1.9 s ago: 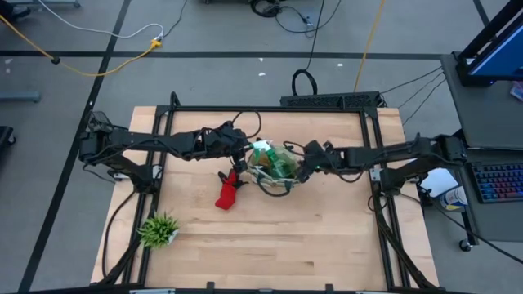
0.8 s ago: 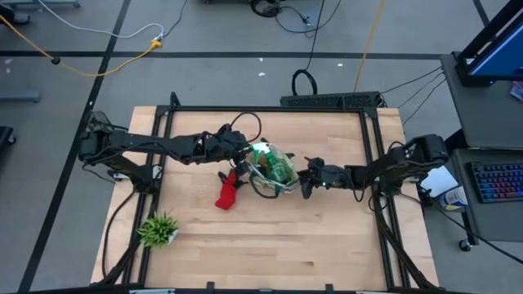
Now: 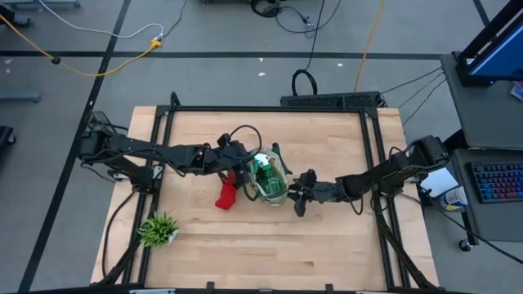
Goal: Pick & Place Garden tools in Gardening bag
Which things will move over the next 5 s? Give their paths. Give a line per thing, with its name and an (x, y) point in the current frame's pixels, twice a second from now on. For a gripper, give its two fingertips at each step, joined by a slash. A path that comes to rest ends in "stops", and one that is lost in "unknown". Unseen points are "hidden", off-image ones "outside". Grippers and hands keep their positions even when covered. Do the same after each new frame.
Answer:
canvas gardening bag: (269, 176) (269, 180) (269, 184) (268, 185) (268, 185) (268, 185) (268, 185) (267, 184) (262, 182) (257, 179) (253, 178)
green spray bottle: (269, 176) (270, 180) (269, 184) (268, 185) (268, 185) (268, 185) (268, 185) (267, 184) (262, 181) (257, 178) (253, 176)
robot's left gripper: (251, 155)/(253, 158) (252, 157)/(254, 161) (254, 160)/(255, 164) (251, 159)/(252, 167) (246, 165)/(247, 174) (250, 167)/(252, 176) (250, 169)/(251, 173) (250, 172)/(250, 172) (241, 167)/(241, 167) (236, 156)/(236, 156) (239, 158)/(239, 159)
robot's right gripper: (283, 192)/(285, 186) (283, 196)/(285, 190) (283, 202)/(286, 192) (284, 203)/(286, 191) (292, 200)/(293, 188) (288, 175)/(289, 168) (269, 169)/(269, 169) (260, 169)/(260, 169) (265, 169)/(265, 169) (264, 169)/(264, 169) (253, 160)/(253, 160)

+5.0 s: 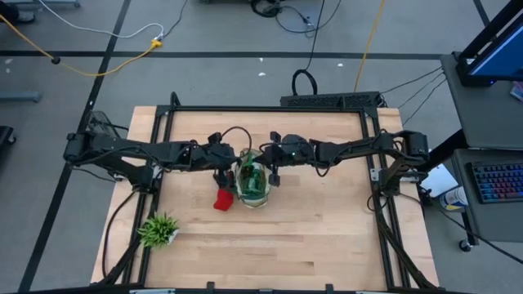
robot's left gripper: (239, 158)/(239, 159) (238, 156)/(238, 158) (237, 159)/(237, 162) (242, 151)/(242, 154) (250, 164)/(250, 164) (243, 161)/(243, 162) (248, 161)/(248, 161) (243, 163)/(243, 163) (242, 167)/(242, 167) (242, 162)/(242, 162) (229, 169)/(229, 170)

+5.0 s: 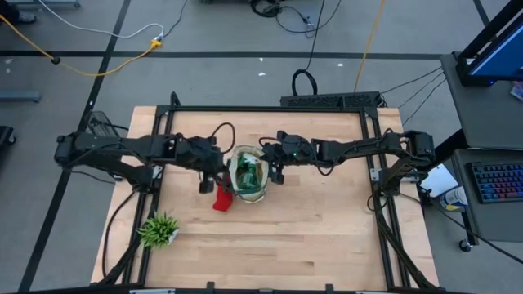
red and black glove: (225, 190) (225, 190) (225, 190) (225, 191) (225, 192) (219, 195) (210, 191) (190, 178) (198, 163) (225, 153) (244, 149)
robot's left gripper: (229, 169)/(229, 170) (215, 180)/(215, 183) (212, 187)/(214, 193) (219, 194)/(222, 199) (221, 197)/(222, 200) (216, 203)/(216, 203) (200, 202)/(200, 202) (180, 188)/(180, 188) (188, 171)/(188, 171) (222, 165)/(222, 166) (235, 159)/(235, 159)

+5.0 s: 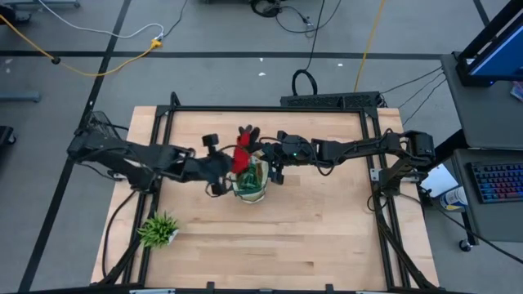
canvas gardening bag: (249, 175) (251, 177) (252, 179) (253, 180) (254, 182) (252, 184) (250, 187) (250, 188) (248, 187) (245, 185) (244, 181)
green spray bottle: (249, 174) (251, 176) (252, 178) (253, 180) (254, 183) (252, 186) (250, 188) (250, 189) (247, 188) (243, 187) (241, 184)
red and black glove: (244, 149) (246, 152) (248, 156) (251, 159) (255, 162) (253, 168) (250, 172) (249, 173) (248, 172) stops
robot's left gripper: (235, 159)/(235, 159) (243, 163)/(243, 163) (242, 175)/(242, 175) (245, 172)/(245, 173) (249, 169)/(249, 172) (246, 161)/(247, 166) (247, 156)/(248, 161) (244, 159)/(244, 163) (244, 160)/(244, 161) (252, 154)/(252, 154) (258, 152)/(258, 153)
robot's right gripper: (260, 158)/(260, 158) (260, 158)/(260, 158) (261, 151)/(261, 151) (253, 150)/(253, 150) (257, 160)/(257, 160) (259, 164)/(259, 164) (256, 165)/(256, 165) (255, 165)/(255, 165) (255, 165)/(255, 165) (250, 169)/(250, 169) (254, 166)/(254, 166)

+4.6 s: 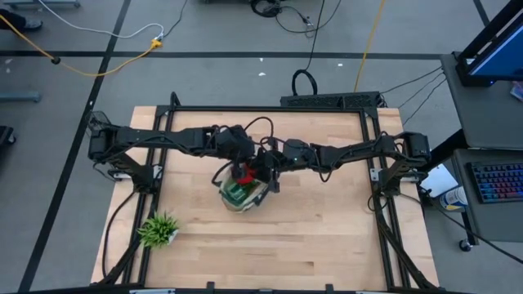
canvas gardening bag: (244, 185) (244, 180) (244, 176) (244, 174) (244, 175) (243, 171) (242, 167) stops
green spray bottle: (242, 187) (240, 183) (239, 179) (239, 176) (238, 176) (236, 173) (235, 170) stops
red and black glove: (247, 171) (247, 168) (247, 165) (247, 165) (248, 165) (247, 164) (245, 163) stops
robot's left gripper: (253, 154)/(253, 154) (258, 153)/(258, 153) (263, 152)/(263, 152) (264, 155)/(264, 155) (263, 155)/(263, 155) (266, 157)/(266, 157) (262, 158)/(262, 158) (260, 160)/(260, 160) (263, 170)/(263, 170) (254, 161)/(254, 161) (248, 158)/(248, 159)
robot's right gripper: (250, 169)/(250, 169) (255, 166)/(255, 166) (258, 168)/(258, 168) (261, 162)/(261, 162) (258, 162)/(258, 162) (259, 173)/(259, 173) (261, 160)/(261, 160) (261, 157)/(261, 157) (262, 161)/(262, 161) (260, 161)/(260, 161) (260, 173)/(260, 173)

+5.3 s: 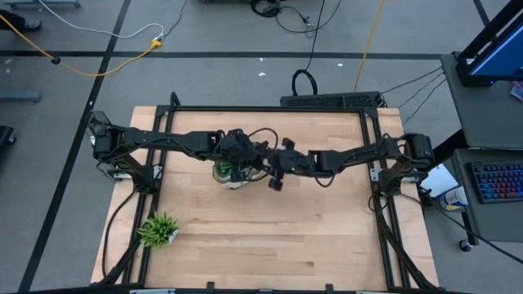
canvas gardening bag: (239, 167) (239, 167) (238, 167) (237, 167) (242, 172) (243, 174) (243, 174) (243, 174) (243, 174) (243, 175) (243, 180)
green spray bottle: (231, 168) (231, 168) (230, 168) (229, 167) (234, 171) (236, 173) (236, 173) (236, 173) (236, 173) (236, 175) (237, 180)
robot's left gripper: (248, 158)/(248, 158) (248, 158)/(248, 158) (248, 158)/(248, 158) (240, 158)/(240, 158) (246, 170)/(246, 170) (251, 170)/(251, 172) (253, 165)/(252, 171) (270, 147)/(270, 153) (262, 153)/(262, 157) (258, 164)/(258, 164) (256, 171)/(256, 171)

